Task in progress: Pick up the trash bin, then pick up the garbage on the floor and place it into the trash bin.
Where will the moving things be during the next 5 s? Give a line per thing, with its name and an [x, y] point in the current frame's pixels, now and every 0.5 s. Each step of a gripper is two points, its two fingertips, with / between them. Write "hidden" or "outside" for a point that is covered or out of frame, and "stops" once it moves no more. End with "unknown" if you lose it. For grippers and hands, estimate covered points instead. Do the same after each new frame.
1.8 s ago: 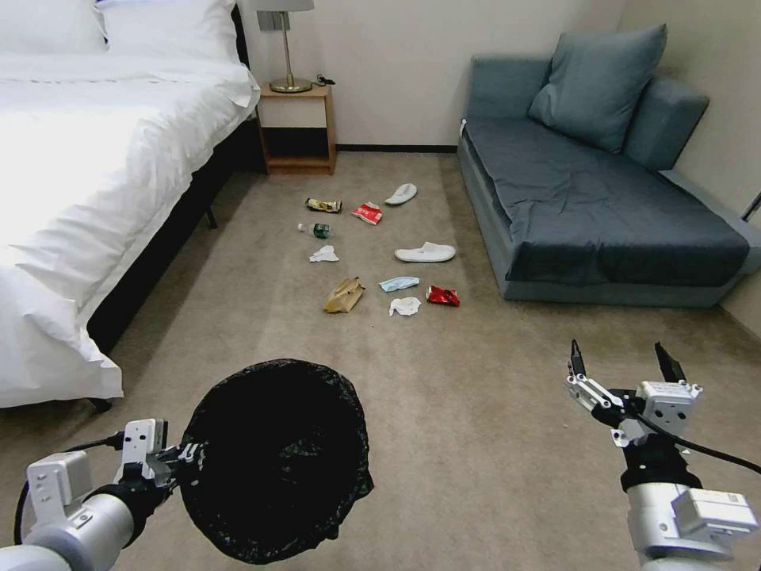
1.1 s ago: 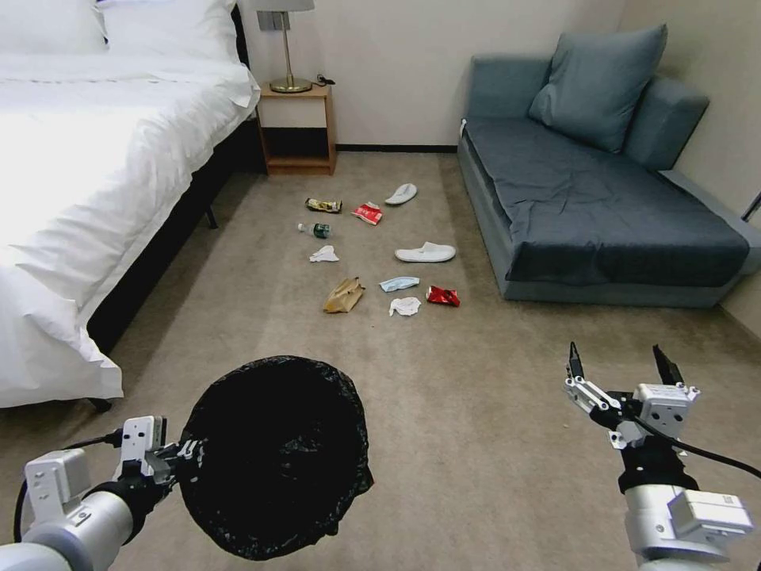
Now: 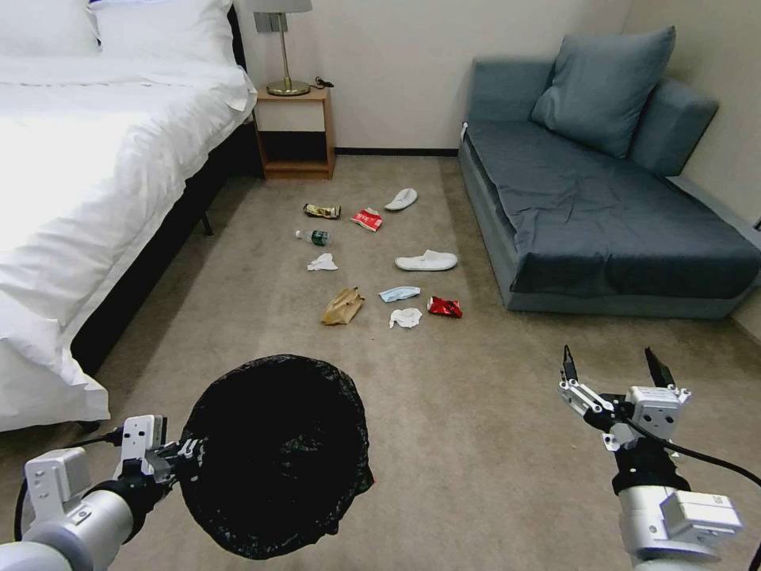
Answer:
black-lined trash bin: [276, 456] [276, 456] [277, 455] [277, 451] [277, 447] [278, 448] [257, 410] [233, 402] stops
brown paper bag: [342, 307] [347, 314] [358, 322] [384, 333] [384, 353] [385, 400] [386, 459] stops
crumpled white tissue: [405, 318] [411, 327] [424, 337] [452, 352] [455, 374] [466, 425] [479, 490] stops
crushed red can: [445, 307] [451, 316] [465, 326] [496, 345] [502, 366] [518, 415] [540, 478] stops
robot's left gripper: [212, 431]/[213, 430] [213, 432]/[214, 432] [213, 429]/[214, 429] [214, 425]/[215, 425] [214, 419]/[215, 419] [214, 421]/[215, 420] [192, 393]/[193, 392] [162, 385]/[164, 385] [169, 393]/[170, 392] [161, 389]/[163, 389] [165, 388]/[166, 388]
robot's right gripper: [649, 354]/[567, 350] [644, 357]/[563, 353] [647, 355]/[566, 351] [650, 355]/[568, 350] [649, 355]/[568, 351] [648, 356]/[567, 352] [643, 359]/[563, 357] [595, 376]/[531, 375] [515, 369]/[470, 379] [440, 386]/[403, 394] [407, 423]/[371, 435]

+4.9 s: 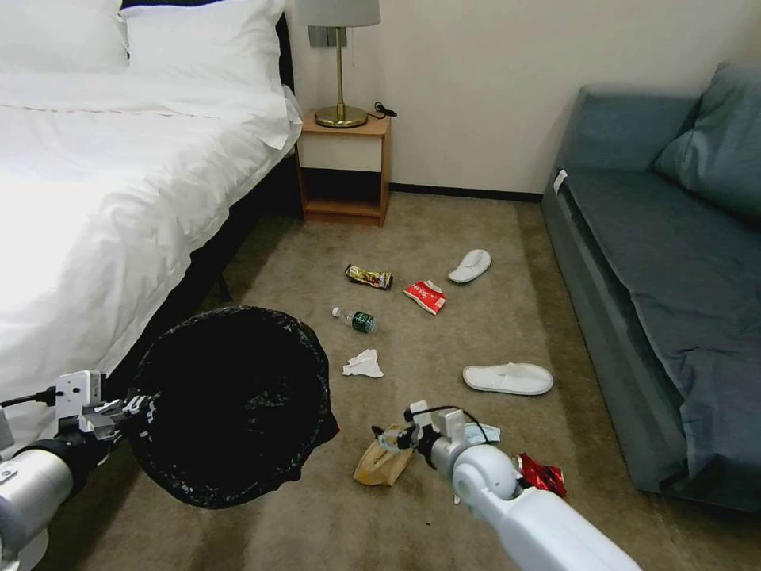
black-lined trash bin: [232, 407] [234, 409] [235, 411] [239, 407] [240, 406] [239, 406] [238, 407] [243, 401] [263, 397] [287, 405] [314, 419]
brown paper bag: [386, 457] [386, 457] [386, 457] [385, 458] [390, 452] [397, 445] [403, 438] [417, 382] [423, 298] [383, 282] [313, 312]
robot's left gripper: [164, 388]/[166, 388] [166, 388]/[167, 388] [168, 390]/[169, 390] [172, 386]/[173, 386] [176, 381]/[178, 381] [173, 383]/[175, 382] [172, 384]/[174, 384] [174, 377]/[176, 377] [193, 366]/[195, 366] [232, 378]/[233, 377] [253, 393]/[255, 393]
robot's right gripper: [410, 415]/[374, 426] [413, 429]/[377, 439] [428, 421]/[392, 428] [427, 436]/[392, 441] [411, 440]/[388, 442] [403, 437]/[399, 437] [409, 427]/[409, 427] [435, 363]/[435, 363] [461, 265]/[461, 265] [437, 196]/[436, 196] [344, 244]/[344, 244]

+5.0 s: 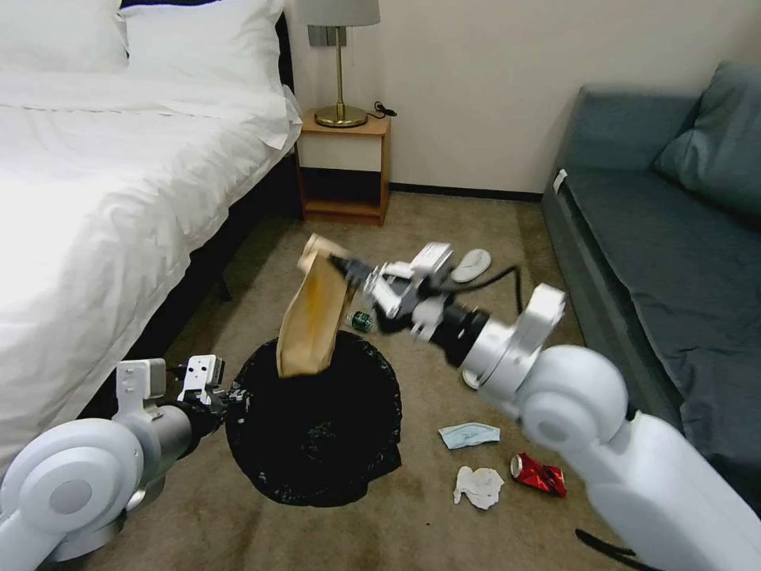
black-lined trash bin: [314, 419] [312, 408] [312, 401] [310, 399] [300, 396] [291, 393] stops
brown paper bag: [313, 312] [320, 384] [326, 418] [325, 416] [315, 412] [306, 408] stops
robot's left gripper: [253, 393]/[255, 393] [255, 386]/[256, 386] [254, 379]/[255, 379] [245, 379]/[247, 379] [226, 374]/[227, 374] stops
robot's right gripper: [344, 244]/[344, 244] [324, 321]/[317, 329] [333, 307]/[302, 345] [444, 205]/[394, 222] [528, 297]/[485, 309] [530, 406]/[492, 414] [522, 447]/[485, 451] [508, 461]/[472, 465] [506, 484]/[470, 489] [498, 485]/[469, 487] [487, 484]/[465, 487]

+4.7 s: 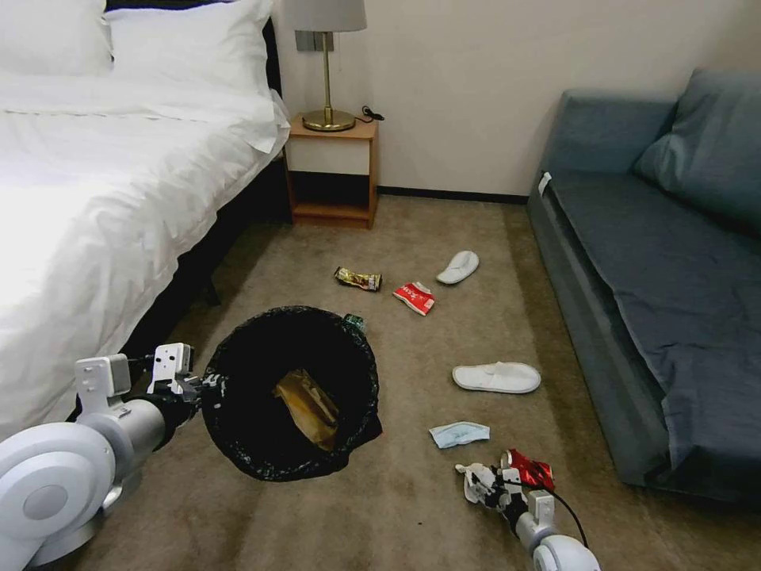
black-lined trash bin: [290, 394] [289, 392] [290, 393] [290, 393] [296, 398] [308, 406] [320, 413] [320, 414] [319, 412] [318, 410] [307, 402]
brown paper bag: [308, 409] [307, 407] [307, 408] [307, 407] [312, 412] [323, 420] [334, 429] [333, 430] [331, 428] [330, 425] [321, 418]
crumpled white tissue: [477, 483] [471, 483] [468, 480] [479, 452] [467, 339] [425, 294] [363, 340] [343, 406] [351, 441] [350, 437] [341, 429]
robot's left gripper: [231, 376]/[232, 376] [230, 373]/[232, 373] [231, 373]/[232, 373] [230, 372]/[231, 372] [234, 377]/[235, 377] [255, 383]/[256, 383] [263, 388]/[265, 388] [263, 388]/[264, 388] [262, 386]/[263, 386] [260, 387]/[261, 387] [248, 380]/[249, 380]
robot's right gripper: [493, 485]/[469, 487] [486, 482]/[463, 486] [470, 481]/[465, 482] [477, 445]/[477, 445] [496, 327]/[496, 327] [433, 286]/[433, 286] [352, 347]/[352, 347] [334, 374]/[315, 394] [346, 354]/[306, 396] [401, 262]/[352, 294] [481, 269]/[438, 284]

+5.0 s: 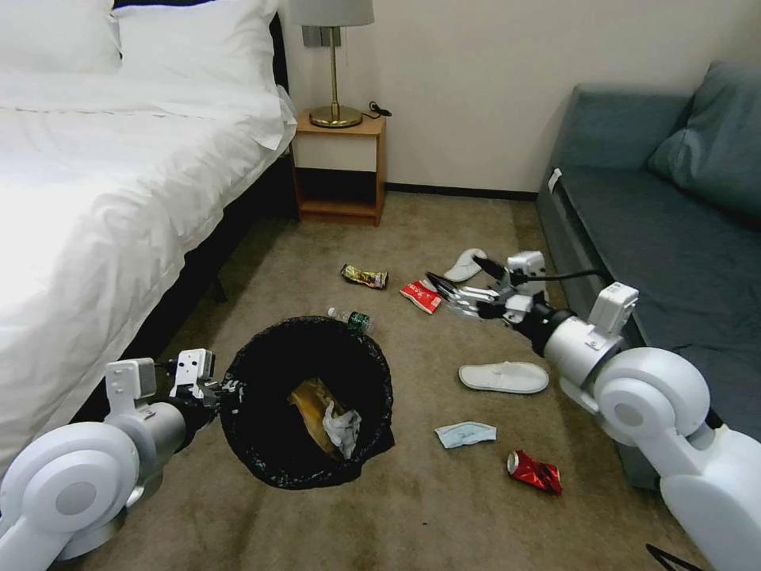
crushed red can: [535, 472] [535, 472] [535, 472] [535, 472] [535, 472] [532, 471] [531, 471] [527, 461] [516, 418] [491, 361] [415, 340]
robot's right gripper: [475, 261]/[431, 277] [529, 352]/[495, 369] [572, 424]/[540, 440] [564, 444]/[534, 460] [561, 469]/[531, 484] [549, 465]/[519, 479] [551, 472]/[525, 483] [542, 473]/[525, 480] [536, 443]/[520, 451] [518, 354]/[499, 365] [441, 294]/[421, 310]

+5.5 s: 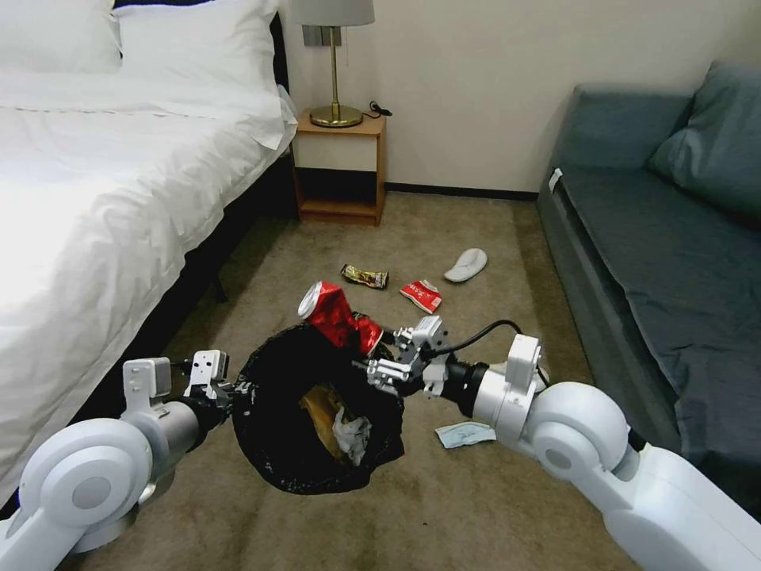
brown paper bag: [332, 424] [337, 422] [338, 422] [331, 419] [327, 409] [329, 408] stops
crushed red can: [339, 319] [334, 451] [329, 462] [321, 460] [319, 451] stops
robot's right gripper: [363, 330]/[343, 350] [363, 341]/[331, 377] [370, 326]/[331, 369] [423, 254]/[379, 280] [482, 297]/[444, 307] [506, 376]/[472, 379] [512, 413]/[478, 412] [498, 430]/[464, 431] [487, 437]/[453, 437] [485, 442]/[452, 442] [475, 434]/[454, 435]

